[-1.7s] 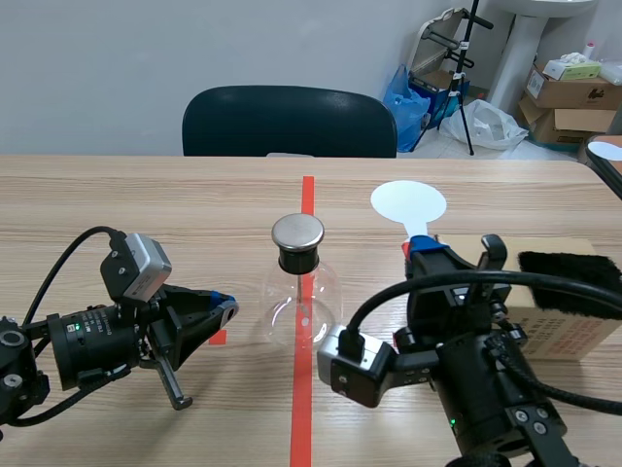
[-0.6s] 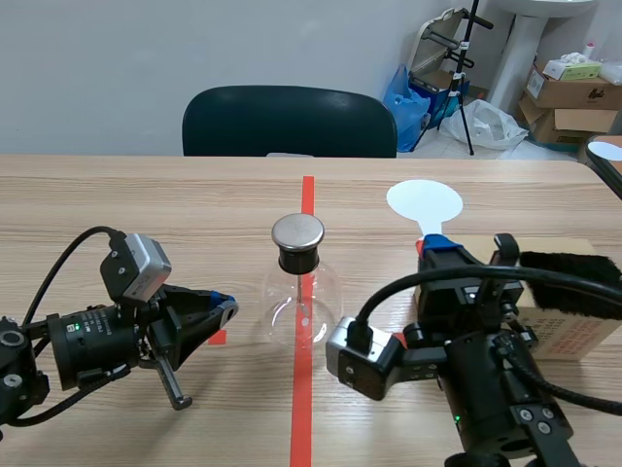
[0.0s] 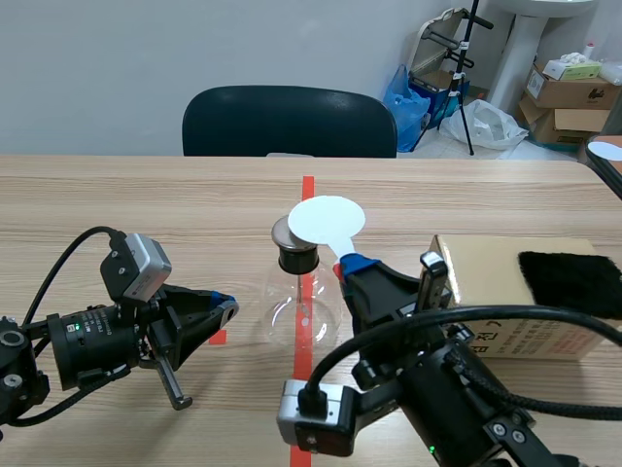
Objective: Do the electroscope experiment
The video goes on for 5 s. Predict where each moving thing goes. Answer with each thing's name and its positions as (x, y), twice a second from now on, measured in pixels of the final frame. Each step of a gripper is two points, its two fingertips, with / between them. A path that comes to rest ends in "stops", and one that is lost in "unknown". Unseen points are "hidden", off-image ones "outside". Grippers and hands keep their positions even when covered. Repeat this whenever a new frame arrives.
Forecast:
white round paddle with red-taped handle: (331, 233) (317, 237) (309, 240) (324, 235) (378, 224) (457, 214) (446, 213) (375, 221) (323, 236) (308, 241) (308, 241)
robot's right gripper: (348, 274)/(349, 272) (331, 282)/(331, 281) (331, 282)/(331, 281) (332, 282)/(332, 281) (398, 257)/(398, 255) (465, 249)/(465, 248) (453, 250)/(453, 248) (383, 261)/(383, 259) (339, 278)/(339, 277) (331, 283)/(331, 281) (331, 283)/(331, 281)

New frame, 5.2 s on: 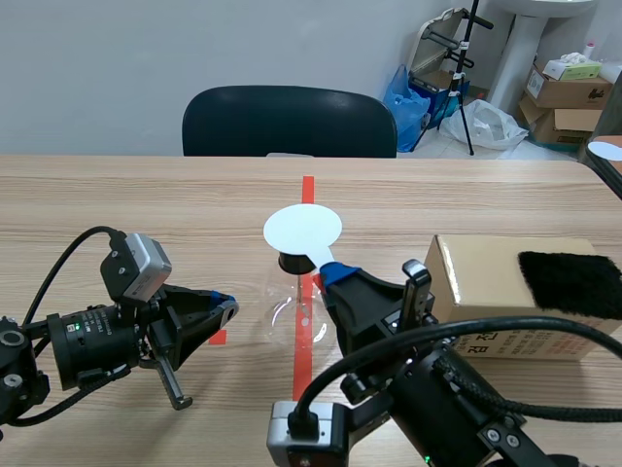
white round paddle with red-taped handle: (308, 241) (342, 229) (419, 213) (447, 211) stops
robot's right gripper: (331, 283)/(331, 281) (357, 270)/(357, 268) (423, 252)/(423, 251) (447, 250)/(448, 248) stops

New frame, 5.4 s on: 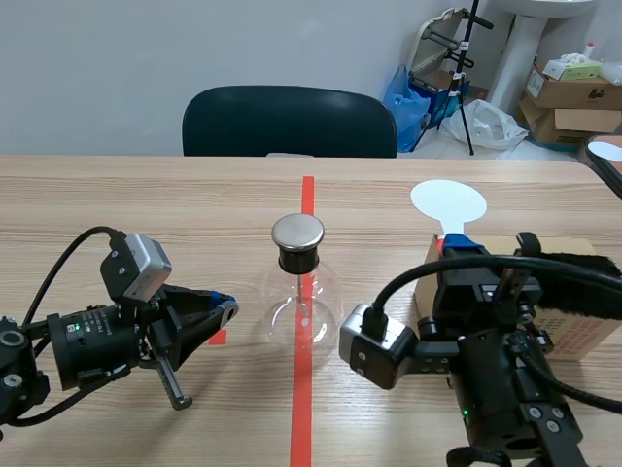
white round paddle with red-taped handle: (450, 212) (494, 209) (529, 214) (526, 250) (512, 270) (501, 281) (495, 288) stops
robot's left gripper: (236, 305)/(236, 305) (235, 305)/(235, 305) (172, 353)/(172, 353) (101, 408)/(101, 408) (108, 327)/outside (104, 297)/(99, 450) stops
robot's right gripper: (449, 251)/(450, 249) (497, 248)/(498, 246) (542, 249)/(544, 247) (532, 301)/(533, 300) (519, 313)/(520, 312) (510, 316)/(511, 315) (500, 324)/(501, 322) (500, 333)/(501, 332) (491, 342)/(503, 323) (477, 363)/(518, 297) (477, 363)/(518, 297)

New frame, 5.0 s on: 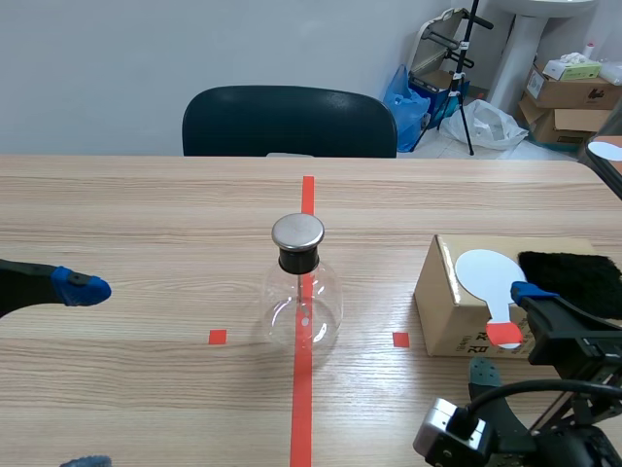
robot's left gripper: (104, 298)/(100, 450) (104, 298)/(100, 450) (104, 298)/(100, 450) (104, 298)/(100, 450) (104, 298)/(100, 450) (104, 298)/(100, 450) (104, 298)/(100, 450) (108, 304)/(104, 455) (108, 295)/(118, 423) (111, 290)/(164, 371) (120, 236)/(202, 308)
robot's right gripper: (477, 363)/(518, 297) (477, 363)/(518, 297) (477, 363)/(518, 297) (477, 363)/(518, 297) (477, 363)/(518, 297) (477, 363)/(518, 297) (477, 363)/(517, 297) (478, 363)/(518, 297) (519, 454)/(577, 383) outside (608, 240)/outside

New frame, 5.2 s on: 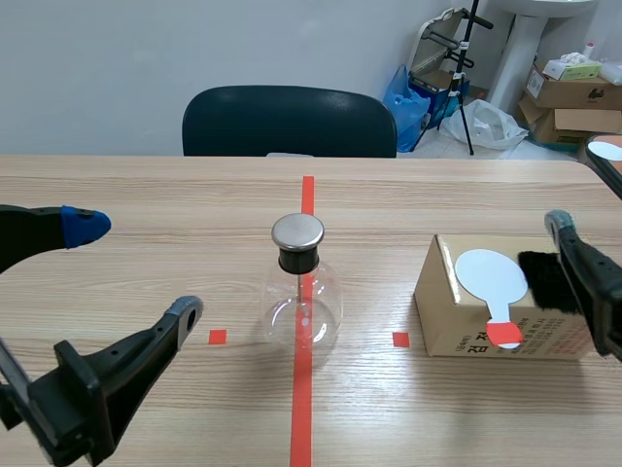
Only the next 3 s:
robot's right gripper: (554, 225)/outside (491, 275)/(587, 205) (529, 303)/outside (529, 303)/outside (519, 305)/(615, 221) stops

